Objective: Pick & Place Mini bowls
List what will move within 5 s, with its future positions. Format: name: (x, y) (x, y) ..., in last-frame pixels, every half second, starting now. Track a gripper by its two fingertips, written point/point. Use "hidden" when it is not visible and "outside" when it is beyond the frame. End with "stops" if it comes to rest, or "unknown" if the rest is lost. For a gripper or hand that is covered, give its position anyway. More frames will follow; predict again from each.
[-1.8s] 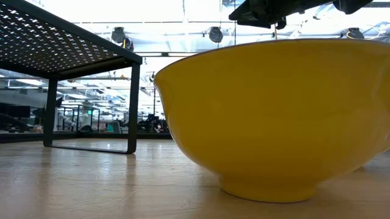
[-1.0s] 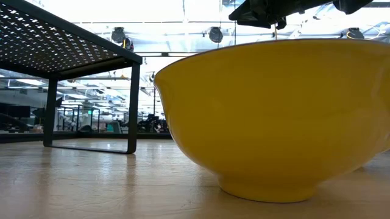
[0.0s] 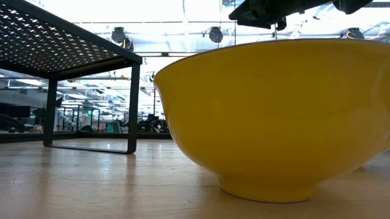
yellow bowl with patterned interior: (346, 129) (346, 129) (346, 129) (346, 129) (346, 129) (349, 129) (356, 129) (363, 129) (371, 130) (376, 130) (377, 130)
right gripper: (229, 16)/(237, 24) (227, 21)/(233, 29) (248, 13)/(250, 17) (277, 40)/(287, 42) (306, 66)/(325, 67) (325, 85)/(349, 85) (330, 93)/(353, 93) (335, 102)/(357, 102) (341, 111)/(361, 111) (344, 116)/(363, 116) (343, 108)/(362, 108)

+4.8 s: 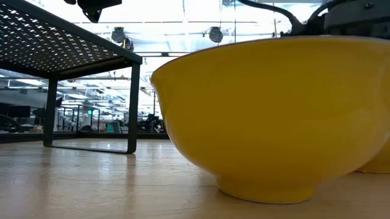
yellow ceramic bowl: (277, 117) (277, 117) (277, 117) (277, 117) (276, 116) (268, 115) (263, 114) stops
yellow bowl with patterned interior: (377, 130) (377, 130) (377, 130) (377, 130) (377, 130) (375, 130) hidden hidden (213, 31) (203, 28) (198, 14)
left gripper: (121, 0)/(122, 4) (120, 0)/(121, 5) (120, 0)/(121, 5) (120, 0)/(121, 5) (120, 0)/(121, 5) (120, 0)/(121, 5) (120, 0)/(121, 6) (120, 0)/(122, 7) (130, 4)/(133, 13) (155, 15)/(153, 23) (175, 21)/(166, 29)
right gripper: (344, 113)/(363, 113) (342, 102)/(360, 102) (346, 112)/(361, 112) (347, 113)/(360, 113) (346, 105)/(356, 105) (345, 99)/(354, 99) (320, 82)/(328, 83) (279, 57)/(286, 60) (224, 34)/(230, 37) (215, 31)/(221, 34) (215, 18)/(220, 20)

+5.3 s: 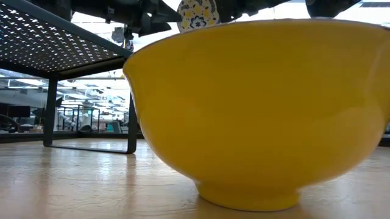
yellow bowl with patterned interior: (199, 14) (199, 14) (180, 12) (161, 11) (132, 8) (58, 1) (45, 7) (47, 13) stops
left gripper: (182, 18)/(171, 29) (186, 14)/(179, 21) (171, 9)/(163, 15) (155, 4)/(148, 10) (132, 0)/(127, 5) (78, 0)/(86, 6) (68, 9)/(78, 20) (63, 7)/(75, 20) (78, 2)/(87, 7) (98, 0)/(104, 1) (105, 5)/(108, 9)
right gripper: (215, 18)/(220, 20) (215, 18)/(220, 20) (217, 19)/(224, 23) (218, 21)/(227, 27) (219, 22)/(230, 29) (219, 22)/(230, 29) (219, 22)/(230, 29) (219, 22)/(230, 29) (221, 22)/(232, 28) (203, 9)/(213, 14) (211, 14)/(223, 18)

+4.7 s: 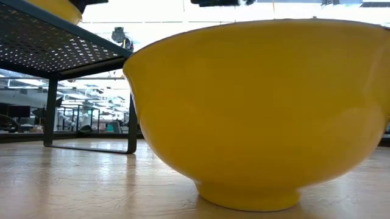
left gripper: (105, 0)/(108, 2) (106, 8)/(108, 13) (106, 17)/(107, 25) (108, 15)/(108, 25) (110, 14)/(110, 23) (116, 14)/(116, 23) stops
right gripper: (191, 1)/(200, 5) (224, 22)/(238, 26) (258, 43)/(277, 47) (273, 69)/(295, 72) (266, 91)/(289, 94) (259, 104)/(281, 107) (257, 108)/(278, 111) (257, 110)/(275, 113) (259, 111)/(272, 113) (261, 109)/(271, 111) (263, 106)/(271, 108)

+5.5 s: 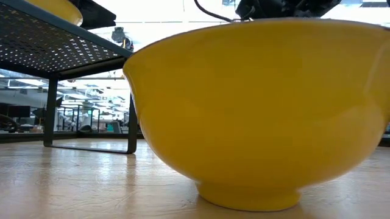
yellow bowl with patterned interior: hidden hidden hidden hidden hidden hidden (200, 50) (191, 38) (191, 38) (188, 38) (168, 20)
left gripper: (116, 16)/(116, 25) (116, 16)/(116, 26) (116, 16)/(116, 26) (130, 21)/(129, 30) (151, 28)/(148, 37) (169, 26)/(168, 35) (177, 31)/(174, 41) (180, 34)/(175, 44) (179, 36)/(175, 45) (174, 37)/(170, 43) (156, 16)/(151, 21)
right gripper: (267, 100)/(274, 102) (267, 91)/(274, 93) (250, 73)/(257, 75) (222, 61)/(230, 63) (216, 56)/(224, 58) (216, 56)/(223, 58) (212, 47)/(219, 50) (204, 29)/(210, 33) (202, 26)/(210, 34) (202, 18)/(213, 33) (206, 9)/(213, 16)

